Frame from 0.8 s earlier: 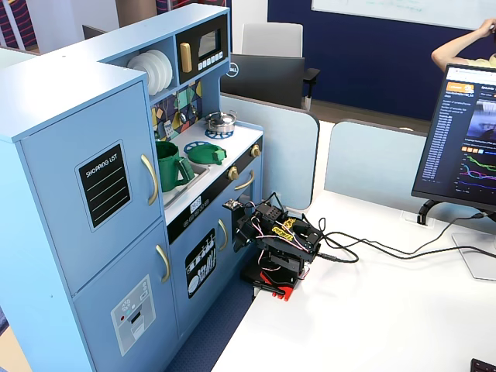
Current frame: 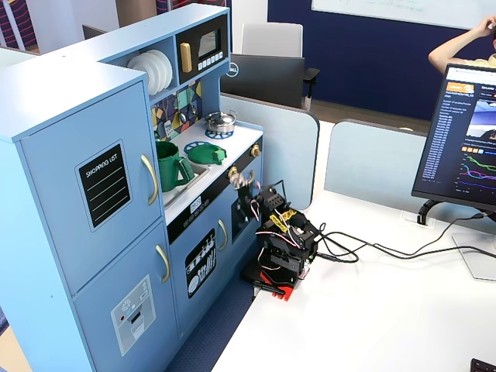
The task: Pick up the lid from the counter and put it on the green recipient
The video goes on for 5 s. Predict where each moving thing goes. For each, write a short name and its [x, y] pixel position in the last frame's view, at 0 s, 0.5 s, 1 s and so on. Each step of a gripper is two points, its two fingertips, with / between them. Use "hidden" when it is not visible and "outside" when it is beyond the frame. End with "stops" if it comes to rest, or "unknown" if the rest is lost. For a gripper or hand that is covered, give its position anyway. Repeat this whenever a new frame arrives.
green lid: [207, 153] [207, 153] [207, 153] [207, 153] [203, 140] [187, 132] [173, 139] [166, 146] stops
black robot gripper: [246, 222]/[249, 219] [230, 198]/[238, 193] [215, 173]/[227, 167] [208, 158]/[219, 152] [208, 145]/[215, 139] [195, 135]/[203, 130] [183, 140]/[191, 134] [176, 146]/[184, 140] [175, 149]/[185, 141] [184, 155]/[196, 145] [193, 161]/[207, 148]

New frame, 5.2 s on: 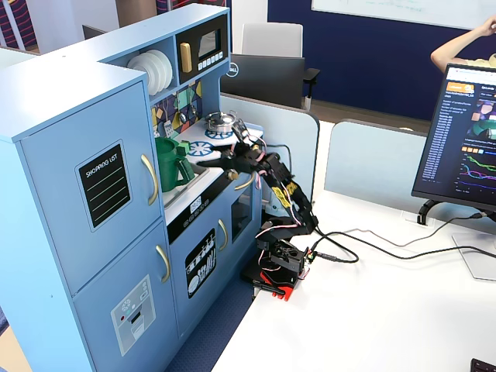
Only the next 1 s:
black robot gripper: [196, 164]/[212, 149] [223, 227]/[228, 222] [232, 249]/[235, 245]

